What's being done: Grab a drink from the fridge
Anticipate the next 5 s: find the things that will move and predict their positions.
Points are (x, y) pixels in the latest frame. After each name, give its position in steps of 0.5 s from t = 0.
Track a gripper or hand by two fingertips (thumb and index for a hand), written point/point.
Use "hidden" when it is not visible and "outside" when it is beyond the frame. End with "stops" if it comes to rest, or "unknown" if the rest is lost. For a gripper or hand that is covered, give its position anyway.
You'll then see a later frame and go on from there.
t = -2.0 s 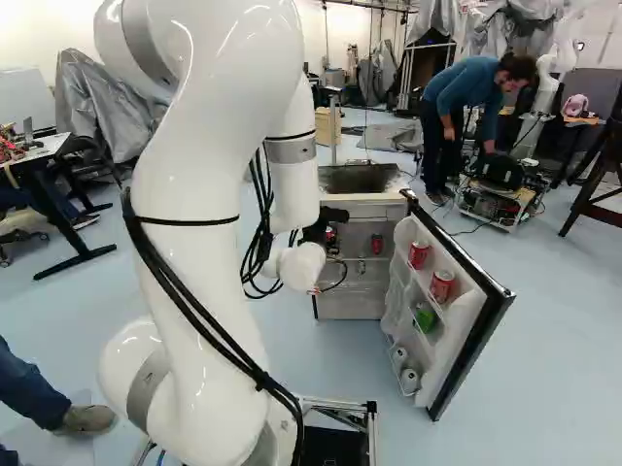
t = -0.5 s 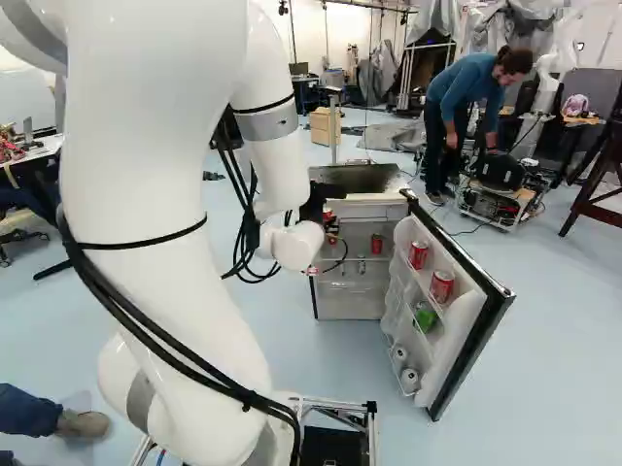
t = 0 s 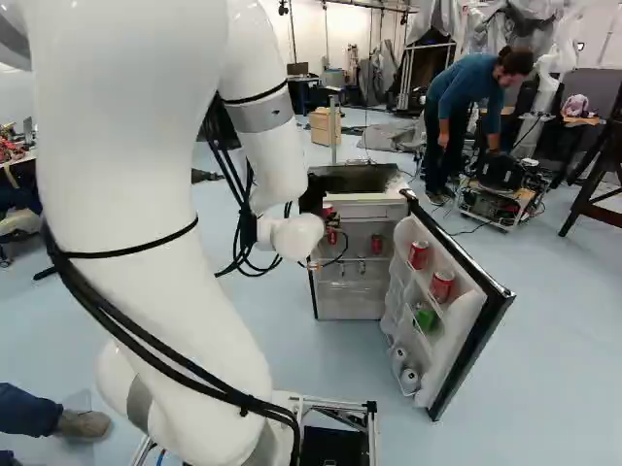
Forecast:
red soda can: (326, 217) (326, 206) (327, 192) (330, 184) (332, 180) (333, 179) (333, 179) (333, 180) (333, 181) (333, 181) hidden
robot gripper: (316, 218)/(337, 219) (316, 208)/(337, 209) (317, 194)/(338, 195) (320, 186)/(340, 186) (323, 181)/(343, 181) (324, 179)/(344, 179) (322, 179)/(348, 179) (318, 180)/(352, 180) (315, 181)/(357, 181) (322, 178)/(365, 178) (348, 176)/(390, 179)
human hand on the left: (447, 145)/(443, 149) (444, 143)/(440, 148) (431, 120)/(427, 125) (412, 116)/(409, 121) (407, 101)/(407, 107) (432, 90)/(431, 95) outside outside outside outside outside
human hand on the right: (489, 150)/(495, 153) (487, 149)/(491, 152) (474, 131)/(476, 136) (463, 119)/(465, 124) (468, 98)/(467, 104) (499, 102)/(495, 109) (538, 129)/(532, 137) (577, 159)/(568, 168) (616, 190)/(605, 199) outside outside

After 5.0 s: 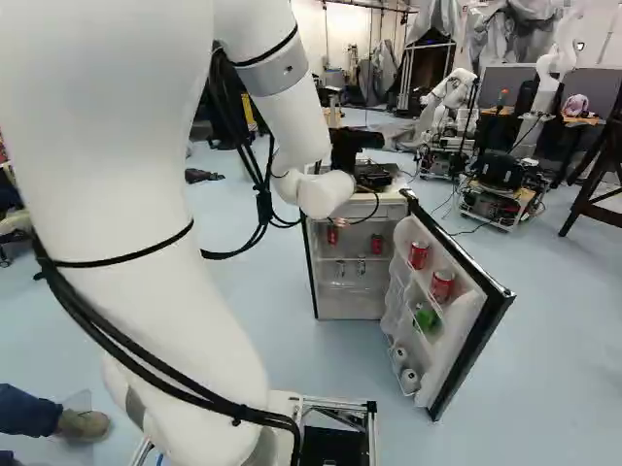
robot gripper: (348, 176)/(390, 179) (380, 185)/(414, 193) (404, 201)/(429, 213) (425, 214)/(442, 230) (443, 223)/(455, 241) (466, 226)/(472, 245) (485, 228)/(491, 247) (499, 235)/(504, 253) (510, 241)/(514, 258) (514, 245)/(518, 262) (511, 249)/(515, 268)

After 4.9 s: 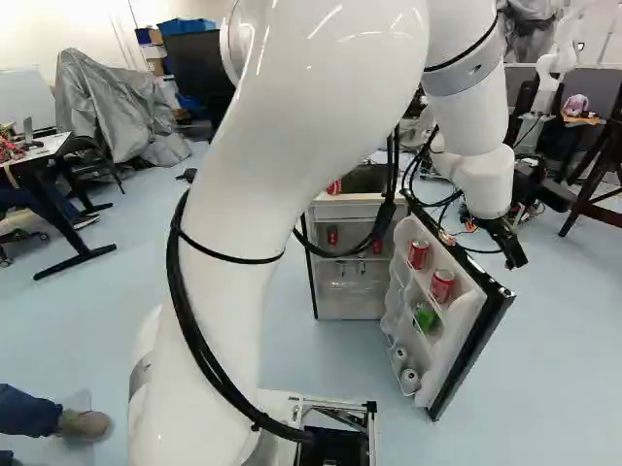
black mini fridge door: (442, 304) (439, 305) (435, 305) (428, 306) (409, 307) (394, 305) (384, 301) (376, 296) (368, 291) (365, 285) (362, 280)
robot gripper: (513, 249)/(517, 267) (504, 252)/(508, 270) (496, 255)/(499, 273) (486, 258)/(489, 276) (473, 257)/(476, 276) (461, 256)/(464, 274) (447, 254)/(449, 271) (432, 250)/(434, 268) (417, 247)/(419, 264) (402, 240)/(403, 257) (393, 238)/(394, 255)

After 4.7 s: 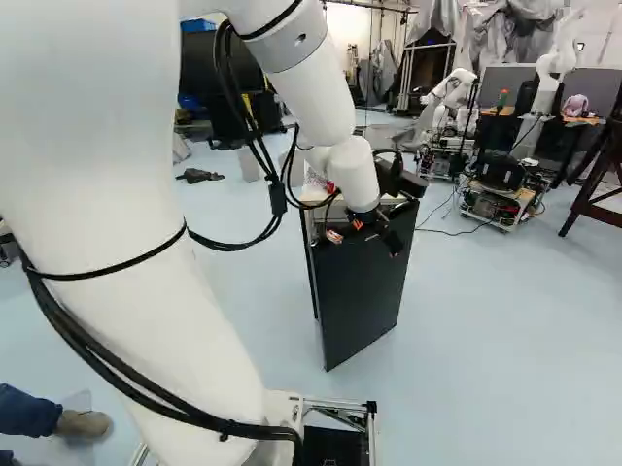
black mini fridge door: (363, 282) (361, 278) (359, 274) (358, 273) (358, 273) (358, 273) (358, 272) (358, 272) (358, 270) (358, 267) (358, 263)
robot gripper: (397, 238)/(397, 254) (391, 238)/(393, 255) (386, 238)/(389, 255) (382, 239)/(388, 256) (372, 239)/(387, 251) (363, 237)/(383, 246) (355, 234)/(378, 241) (347, 231)/(372, 236) (339, 227)/(368, 230) (330, 221)/(364, 224) (325, 218)/(361, 221)

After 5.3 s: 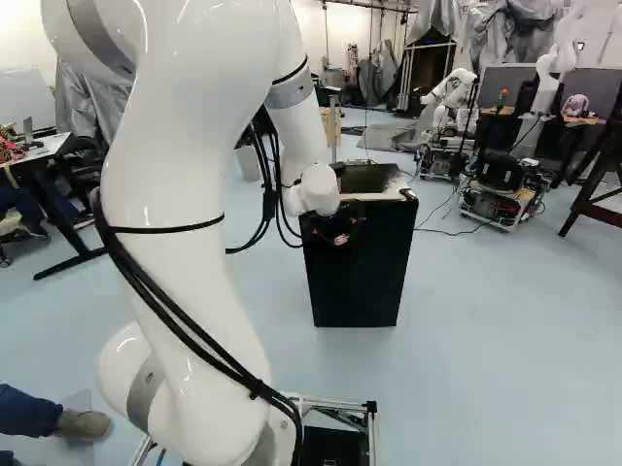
robot gripper: (322, 216)/(360, 218) (322, 215)/(360, 218) (322, 215)/(360, 218) (322, 214)/(360, 217) (322, 214)/(360, 217) (322, 214)/(360, 217) (319, 215)/(358, 218) (315, 217)/(354, 220) (310, 209)/(352, 211) (310, 192)/(353, 193) (313, 181)/(356, 181)

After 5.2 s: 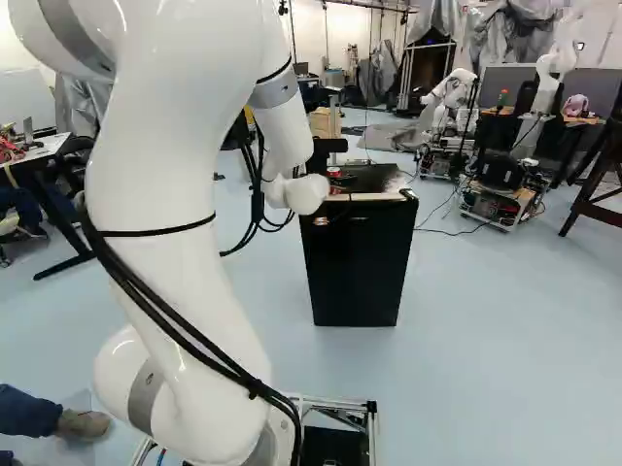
red soda can: (333, 181) (333, 181) (333, 181) (333, 176) (333, 168) (332, 160) (330, 160) (321, 169) (311, 179) (300, 191) (292, 208)
robot gripper: (313, 179)/(356, 179) (314, 180)/(355, 180) (325, 181)/(344, 181) (325, 177)/(344, 177) (324, 169)/(343, 169) (324, 161)/(342, 161) (321, 161)/(341, 161) (311, 170)/(332, 170) (301, 181)/(323, 181) (290, 193)/(313, 193) (280, 210)/(304, 210)

